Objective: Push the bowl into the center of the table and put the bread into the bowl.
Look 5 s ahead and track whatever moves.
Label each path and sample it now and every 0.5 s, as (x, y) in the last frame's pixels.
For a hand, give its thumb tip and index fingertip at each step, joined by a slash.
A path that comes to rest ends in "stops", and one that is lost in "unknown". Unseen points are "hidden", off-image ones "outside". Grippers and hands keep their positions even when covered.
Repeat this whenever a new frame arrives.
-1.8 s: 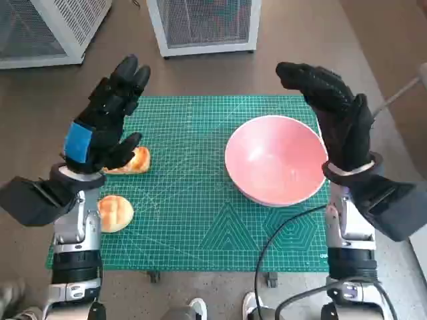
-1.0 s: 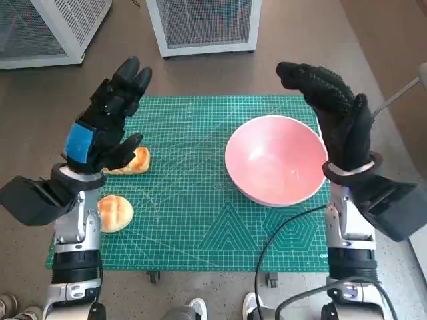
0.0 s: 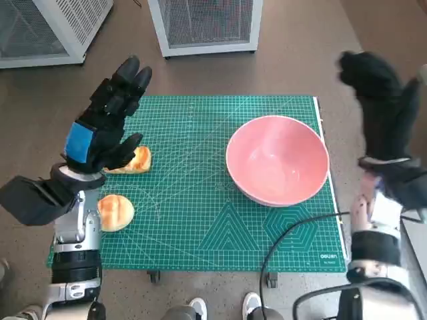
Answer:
pink bowl: (276, 161) (276, 161) (276, 161) (276, 161) (261, 161) (250, 163) (240, 165) (231, 165) (227, 165) (224, 165) (222, 165)
left robot hand: (140, 135)/(148, 69) (140, 135)/(147, 69) (139, 135)/(146, 68) (138, 136)/(145, 70) (134, 136)/(141, 69) (132, 136)/(138, 69) (131, 137)/(136, 70) (129, 137)/(133, 69) (128, 137)/(132, 69) (127, 138)/(130, 70) (125, 138)/(128, 70)
right robot hand: (415, 79)/(344, 57) (426, 89)/(372, 68) (400, 96)/(359, 87) (367, 105)/(333, 102) (341, 109)/(309, 108) (328, 105)/(297, 105) (317, 100)/(285, 100) (306, 97)/(274, 96) (302, 95)/(270, 96) (301, 93)/(269, 94) (307, 89)/(270, 86)

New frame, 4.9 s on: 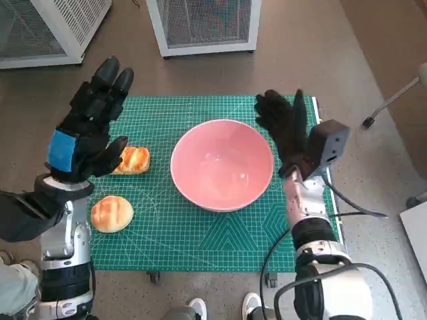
left robot hand: (125, 138)/(129, 70) (123, 137)/(125, 69) (122, 139)/(120, 65) (122, 145)/(115, 60) (114, 155)/(118, 84) (117, 161)/(127, 100) (121, 166)/(131, 111) (124, 170)/(132, 124) (123, 175)/(130, 133) (121, 176)/(129, 140) (120, 174)/(129, 143)
right robot hand: (300, 91)/(268, 92) (339, 81)/(278, 62) (364, 84)/(286, 56) (379, 97)/(292, 65) (376, 99)/(290, 66) (376, 99)/(290, 68) (375, 99)/(290, 69) (374, 99)/(289, 70) (375, 99)/(289, 69) (377, 99)/(290, 68) (379, 98)/(291, 68)

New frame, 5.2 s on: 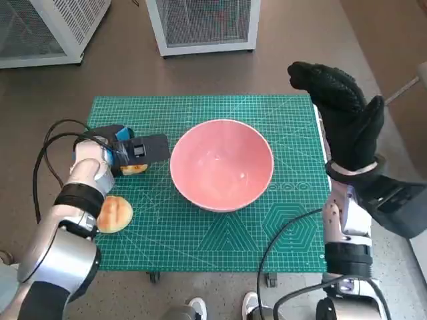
oblong bread loaf: (123, 160) (120, 139) (132, 114) (167, 131) (198, 146) (218, 164) (228, 163) stops
left robot hand: (120, 173)/(129, 144) (116, 153)/(125, 121) (127, 132)/(145, 97) (157, 148)/(185, 112) (185, 161)/(217, 128) (200, 174)/(242, 137) (192, 175)/(236, 114) (159, 176)/(192, 96) (139, 190)/(168, 109) (124, 206)/(150, 130) (109, 222)/(133, 150)
right robot hand: (379, 97)/(291, 67) (384, 99)/(293, 67) (385, 99)/(294, 66) (387, 99)/(294, 65) (388, 101)/(297, 68) (389, 102)/(298, 70) (388, 103)/(297, 71) (385, 104)/(294, 72) (383, 105)/(292, 73) stops

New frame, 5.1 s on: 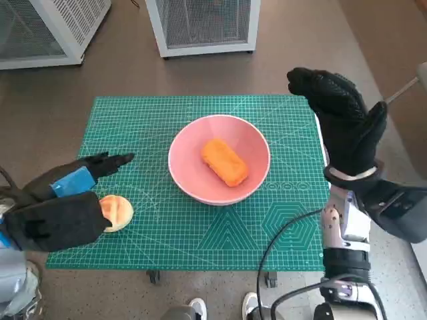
round bread bun: (111, 213) (111, 213) (111, 213) (111, 213) (111, 213) hidden hidden (113, 190) (139, 170) (165, 151) (188, 155)
left robot hand: (111, 225)/(133, 156) (105, 227)/(131, 164) (104, 228)/(127, 171) (106, 228)/(126, 180) (108, 228)/(125, 188) (109, 226)/(124, 192) (108, 222)/(123, 187) (110, 207)/(128, 173) (135, 189)/(156, 152) (159, 171)/(183, 132) (178, 172)/(209, 131)
right robot hand: (382, 103)/(290, 73) (385, 104)/(292, 73) (390, 104)/(296, 73) (391, 104)/(296, 72) (391, 104)/(297, 72) (391, 104)/(297, 72) (393, 104)/(298, 71) (394, 103)/(299, 71) (394, 104)/(300, 72) (394, 105)/(300, 73) (396, 107)/(302, 75)

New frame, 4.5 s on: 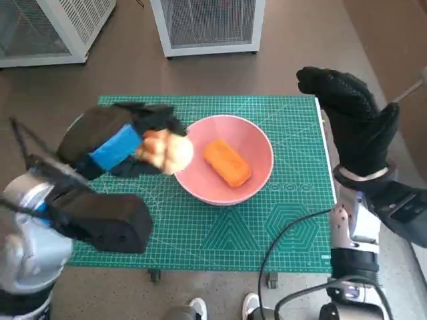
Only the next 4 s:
round bread bun: (165, 151) (188, 155) (210, 158) (233, 161) (224, 166) (215, 171) (206, 175) stops
left robot hand: (159, 171)/(183, 132) (178, 172)/(209, 131) (197, 174)/(234, 129) (217, 175)/(259, 128) (199, 151)/(222, 97) (182, 128)/(185, 66) (165, 105)/(147, 35) (156, 109)/(146, 40) (147, 114)/(145, 46)
right robot hand: (394, 105)/(300, 73) (396, 107)/(302, 75) (397, 110)/(304, 77) (399, 113)/(306, 79) (398, 110)/(305, 76) (397, 107)/(304, 74) (396, 104)/(302, 71) (394, 94)/(302, 65) (393, 85)/(302, 58)

